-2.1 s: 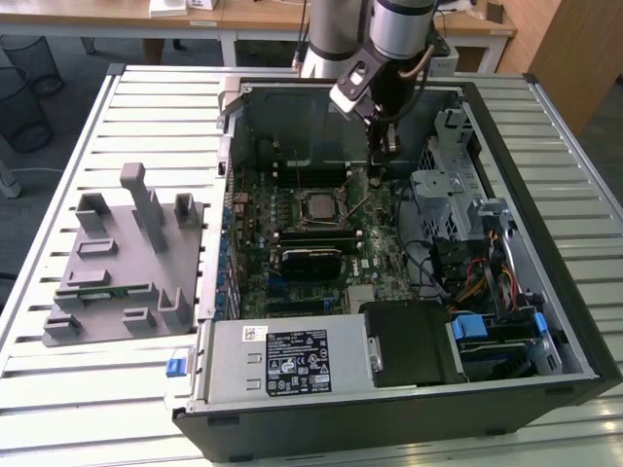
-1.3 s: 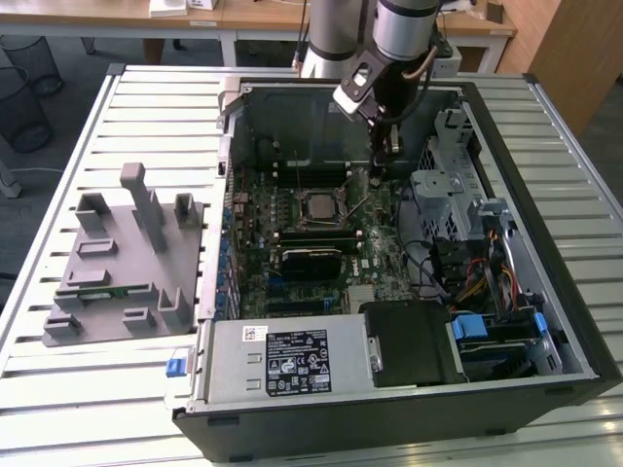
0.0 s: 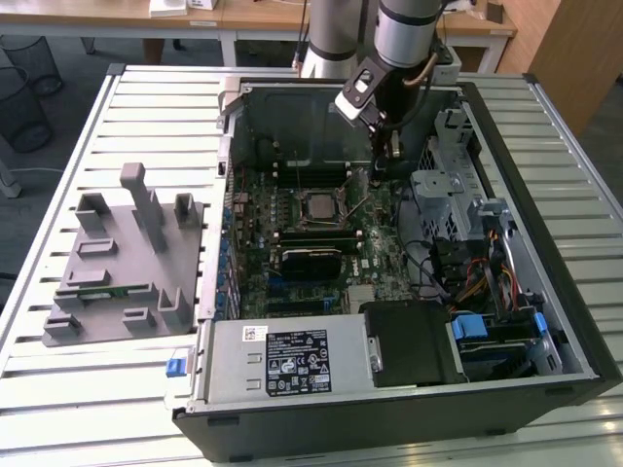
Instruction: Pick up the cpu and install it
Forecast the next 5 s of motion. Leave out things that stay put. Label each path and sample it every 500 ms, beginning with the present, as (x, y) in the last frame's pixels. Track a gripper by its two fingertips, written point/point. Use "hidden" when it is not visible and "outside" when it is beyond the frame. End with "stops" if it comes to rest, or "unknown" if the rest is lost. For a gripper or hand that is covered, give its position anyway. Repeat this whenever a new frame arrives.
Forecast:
thin metal socket lever: (355, 207) (355, 207) (355, 207) (354, 206) (353, 206) (351, 205) (349, 204) (348, 203) (346, 203) stops
black robot gripper: (377, 185)/(374, 181) (376, 187)/(373, 183) (373, 188)/(370, 185) (368, 190)/(365, 186) (365, 191)/(362, 187) (362, 192)/(359, 188) (360, 193)/(357, 189) (357, 194)/(354, 190) (354, 195)/(351, 191) (351, 196)/(348, 192) (348, 197)/(345, 193)

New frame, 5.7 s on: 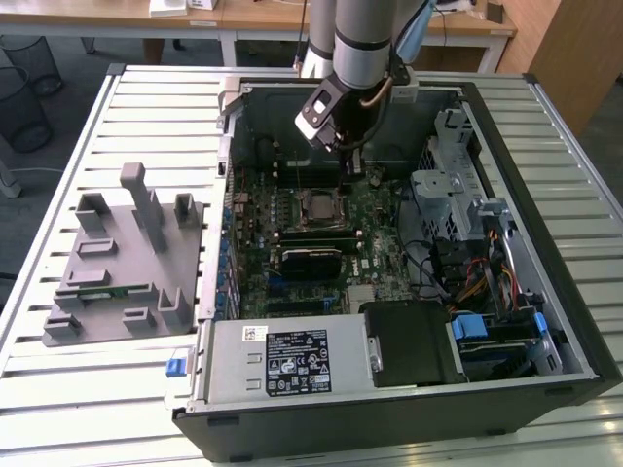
metal CPU socket load plate: (333, 192) (330, 194) (328, 197) (325, 199) (323, 202) (321, 205) stops
thin metal socket lever: (338, 203) (335, 206) (332, 209) (329, 212) (326, 214) (324, 217) stops
black robot gripper: (344, 197)/(341, 194) (336, 199)/(333, 195) (329, 201)/(326, 197) (321, 202)/(318, 198) (314, 204)/(311, 200) (312, 207)/(309, 203) (311, 208)/(309, 204) (313, 209)/(310, 206) (317, 210)/(314, 206) stops

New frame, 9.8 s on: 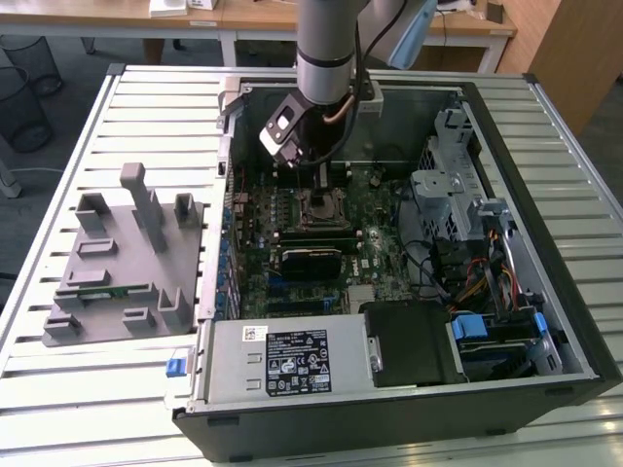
black robot gripper: (317, 207)/(314, 203) (320, 207)/(317, 203) (322, 206)/(319, 202) (324, 206)/(321, 202) (327, 205)/(324, 202) (327, 200)/(324, 196) (327, 194)/(324, 190) (327, 188)/(324, 184) (327, 181)/(324, 177) (327, 175)/(324, 171) (327, 175)/(324, 171)

